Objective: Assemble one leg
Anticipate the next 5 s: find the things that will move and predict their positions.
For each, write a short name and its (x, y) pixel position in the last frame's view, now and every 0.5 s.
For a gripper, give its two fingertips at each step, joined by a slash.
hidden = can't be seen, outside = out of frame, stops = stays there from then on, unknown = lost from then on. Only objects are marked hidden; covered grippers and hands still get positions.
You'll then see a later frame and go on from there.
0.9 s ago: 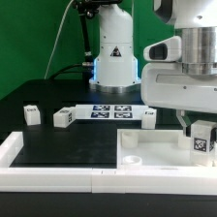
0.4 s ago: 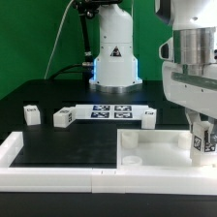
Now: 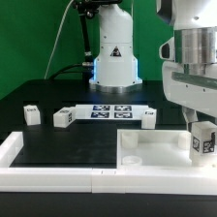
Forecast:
white table leg with tags: (204, 144) (204, 144) (204, 144) (205, 144) (203, 144) (203, 144) (204, 144) (204, 144) (203, 144) (198, 144) (193, 144)
white square tabletop: (163, 152) (163, 152) (163, 152) (163, 152) (163, 152) (163, 152) (163, 152) (163, 152) (162, 151) (159, 151) (157, 150)
gripper: (197, 133)/(215, 141) (190, 134)/outside (187, 137)/outside (194, 136)/outside (195, 135)/(214, 136) (196, 133)/(211, 137) (195, 132)/(212, 138) (186, 130)/outside (184, 133)/outside (191, 134)/(215, 132) (192, 133)/(211, 134)

